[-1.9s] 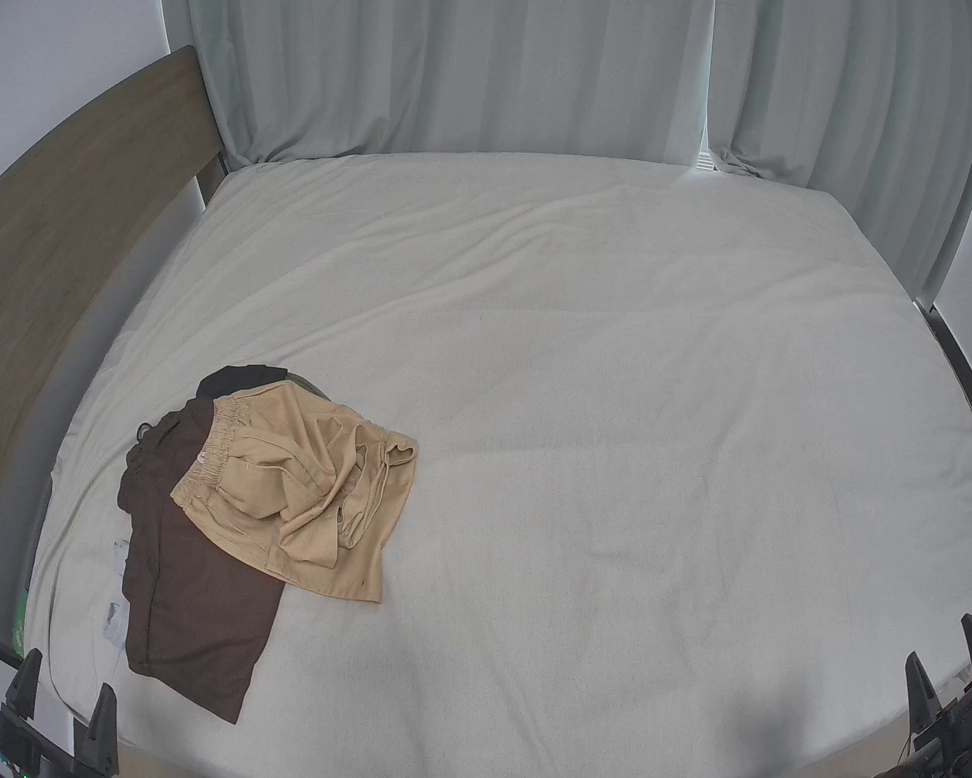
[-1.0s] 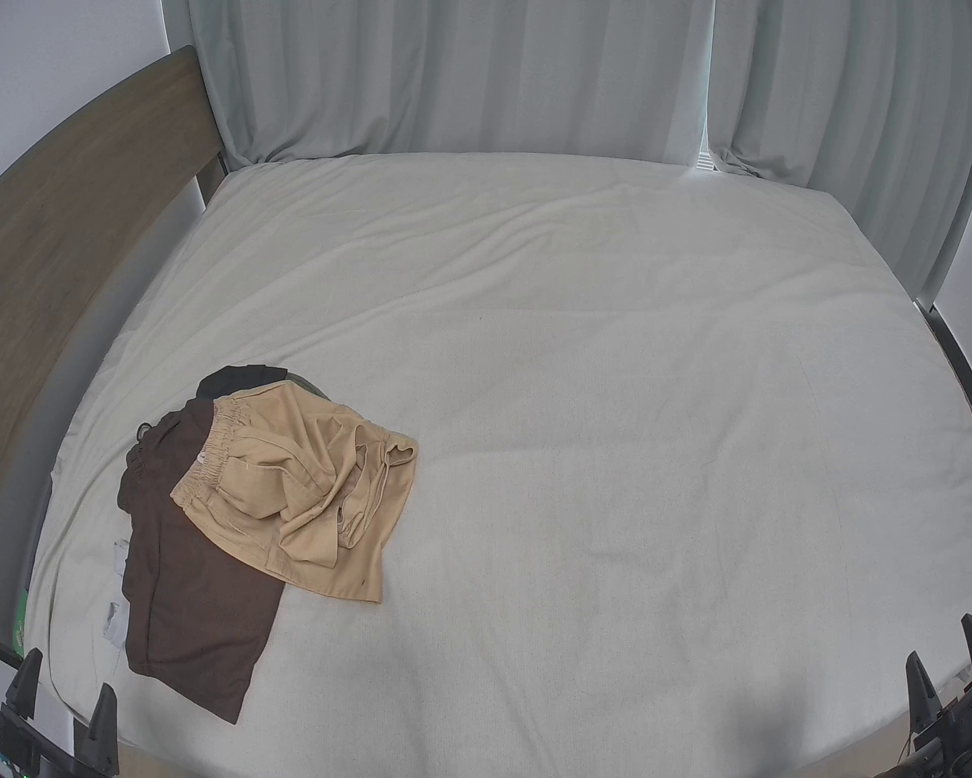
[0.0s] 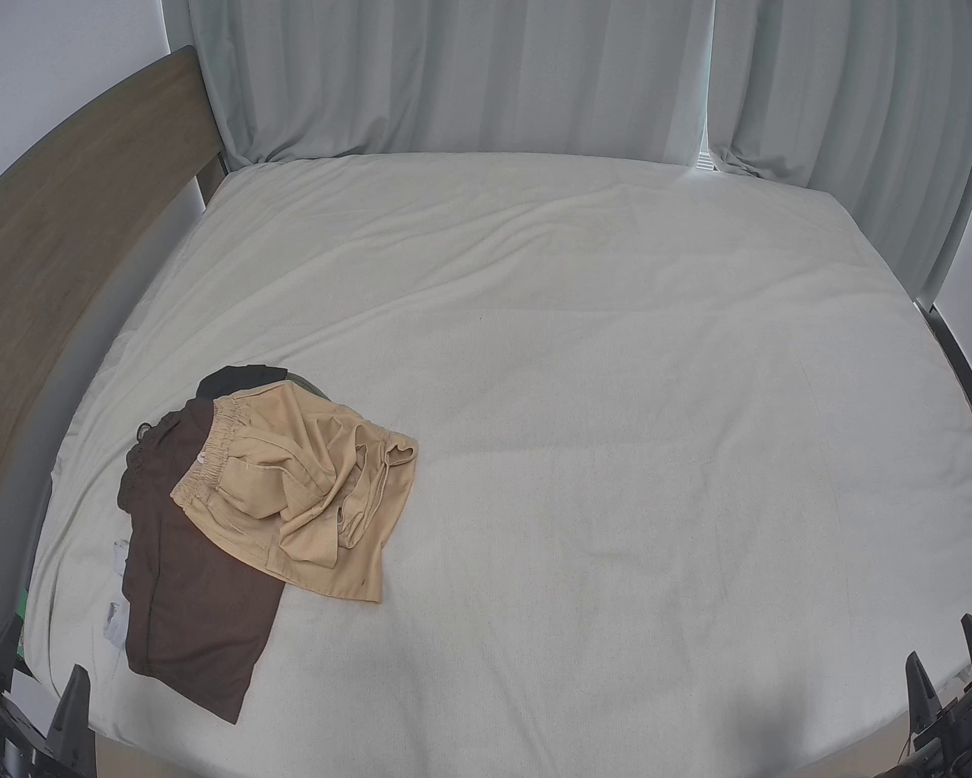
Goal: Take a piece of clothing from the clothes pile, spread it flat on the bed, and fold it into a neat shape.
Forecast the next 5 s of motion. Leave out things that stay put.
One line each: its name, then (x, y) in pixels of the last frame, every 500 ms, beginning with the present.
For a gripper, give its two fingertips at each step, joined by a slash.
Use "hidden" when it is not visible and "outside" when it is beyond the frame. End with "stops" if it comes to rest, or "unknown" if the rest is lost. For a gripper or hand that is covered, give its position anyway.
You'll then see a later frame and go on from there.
robot's left gripper: (21, 617)/(80, 666) (41, 603)/(88, 654) (77, 585)/(115, 624) (107, 539)/(148, 560) (139, 506)/(178, 513) (143, 489)/(181, 496) (157, 479)/(192, 479) (169, 456)/(204, 454) (184, 449)/(218, 446) (202, 442)/(236, 440) (207, 430)/(241, 427)

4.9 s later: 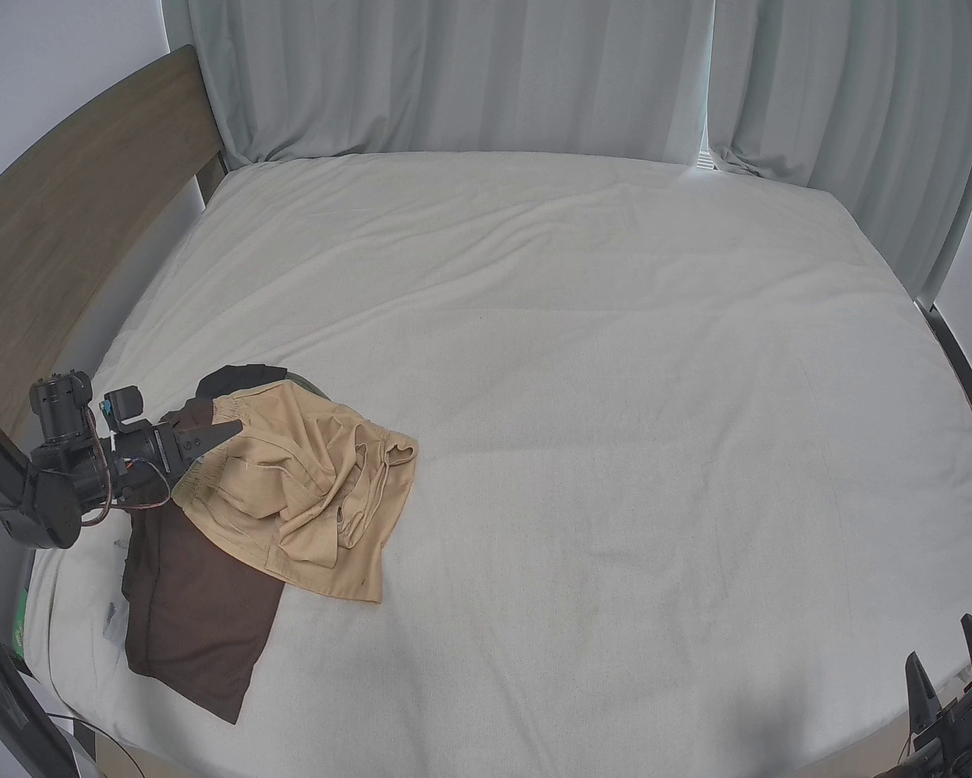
robot's left gripper: (206, 432)/(240, 428) (216, 431)/(250, 428) (234, 447)/(267, 447) (246, 459)/(279, 462) (253, 460)/(286, 465) (266, 469)/(268, 469) (264, 469)/(266, 469) (251, 455)/(252, 454) (247, 464)/(248, 464) (250, 460)/(251, 459) (265, 421)/(266, 419)

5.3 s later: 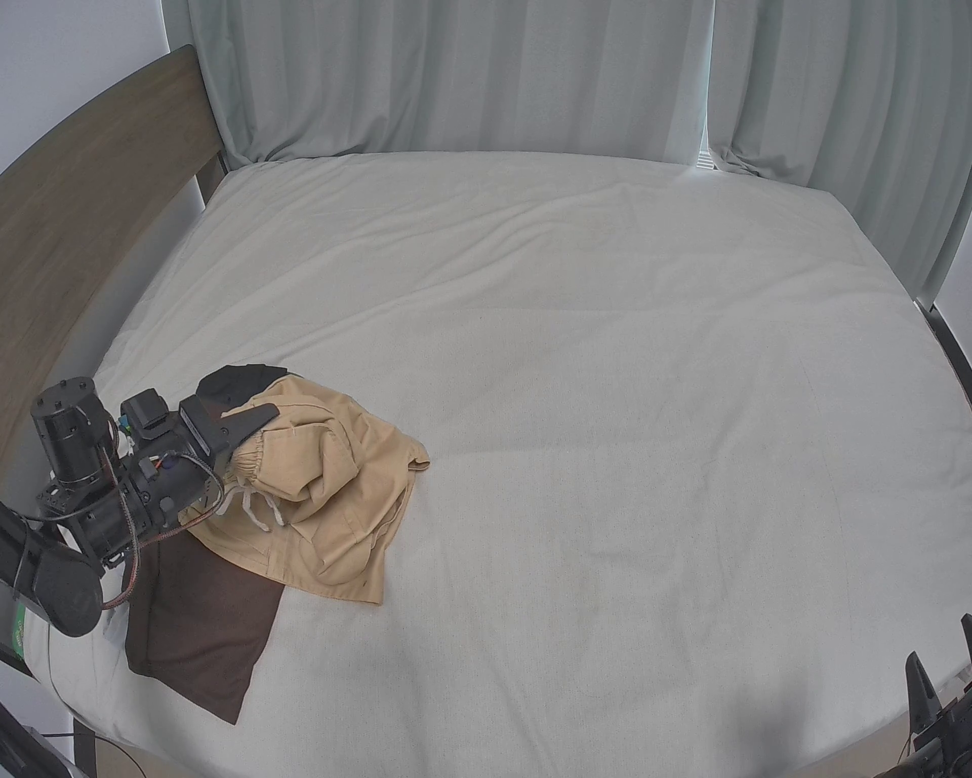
tan shorts: (311, 485) (324, 487) (343, 495) (368, 506) (408, 523) (465, 541) (542, 563) (636, 566) (683, 549) (687, 523) (606, 530)
robot's left gripper: (274, 416)/(275, 413) (295, 402)/(296, 398) (326, 401)/(327, 396) (385, 416)/(386, 412) (449, 422)/(451, 417) (554, 426)/(557, 421) (658, 451)/(661, 447) (772, 392)/(776, 386) (868, 282)/(872, 274) (803, 252)/(806, 244) (611, 339)/(613, 334)

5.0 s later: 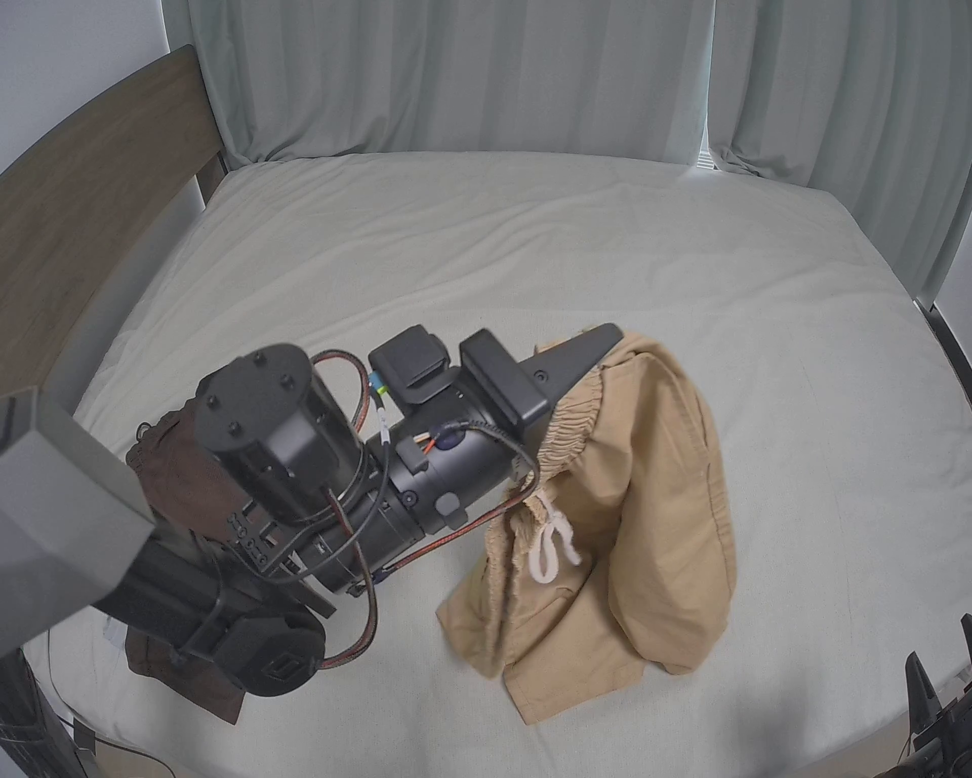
tan shorts: (606, 530) (579, 549) (563, 559) (543, 561) (532, 565) stops
robot's left gripper: (611, 339)/(613, 334) (519, 397)/(521, 393) (429, 446)/(431, 444) (377, 457)/(380, 455) (354, 472)/(356, 470) (354, 475)/(357, 474) (354, 475)/(357, 474) (353, 475)/(356, 473) (353, 475)/(355, 474) (350, 470)/(352, 469) (341, 463)/(344, 462)
robot's right gripper: (913, 653)/(964, 616) (913, 653)/(965, 616) (913, 653)/(965, 616) (913, 653)/(965, 616) (913, 653)/(965, 616) (913, 653)/(965, 616) (911, 655)/(965, 615) (908, 659)/(962, 616) (909, 658)/(963, 614) (897, 664)/(952, 619) (967, 610)/outside

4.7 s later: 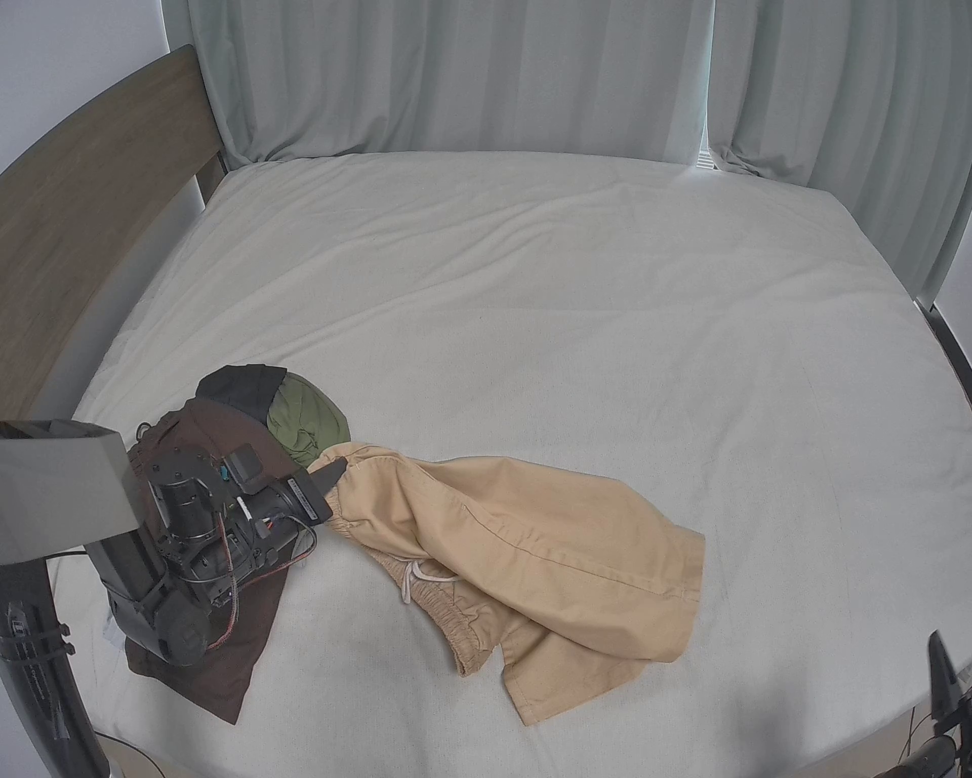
robot's right gripper: (934, 633)/outside (953, 607)/outside (897, 597)/(918, 537) (844, 579)/(866, 526) (788, 598)/(815, 555) (750, 580)/(773, 561) (721, 566)/(748, 565) (698, 562)/(729, 563) (679, 559)/(714, 560) (653, 586)/(693, 589) (634, 574)/(673, 578)

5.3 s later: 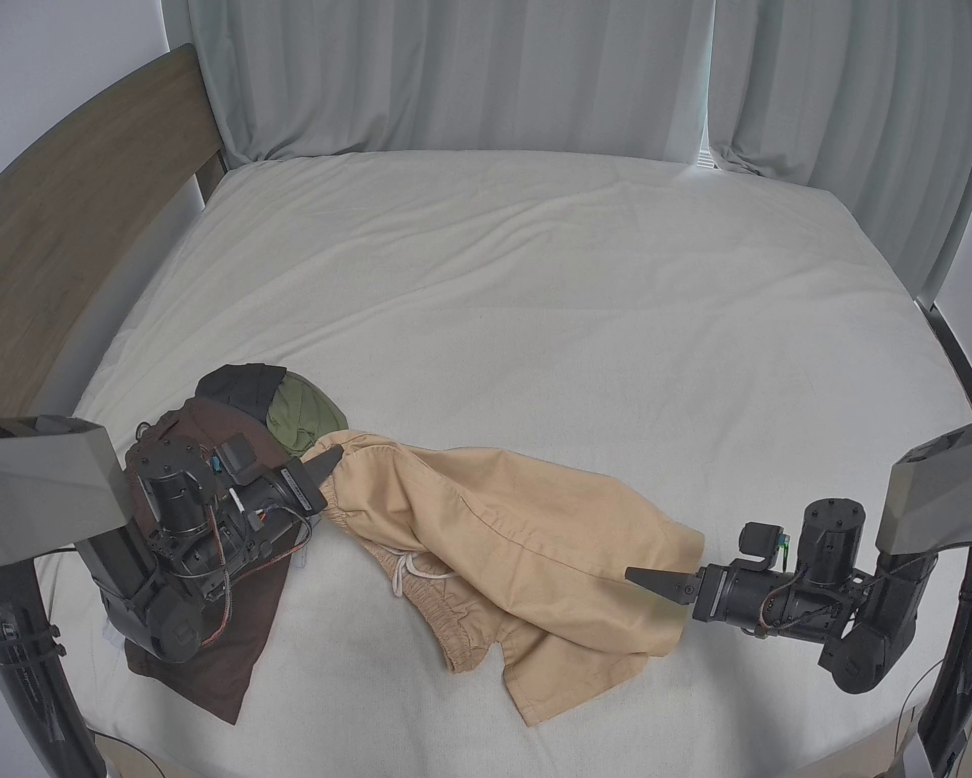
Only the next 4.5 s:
tan shorts: (522, 555) (522, 555) (521, 552) (520, 548) (518, 542) (513, 533) (509, 527) (507, 527) (504, 526) (504, 518)
robot's left gripper: (339, 454)/(341, 453) (339, 454)/(342, 453) (340, 455)/(343, 453) (339, 443)/(342, 442) (340, 425)/(343, 424) (338, 409)/(341, 408) (338, 394)/(341, 393) (339, 399)/(342, 398) (337, 412)/(340, 411) (321, 397)/(324, 397)
robot's right gripper: (629, 569)/(668, 571) (616, 580)/(656, 580) (613, 575)/(644, 574) (635, 572)/(637, 572) (642, 550)/(644, 549) (639, 528)/(641, 528) (636, 501)/(638, 501) (637, 507)/(639, 507) (644, 507)/(647, 507) (660, 468)/(661, 467)

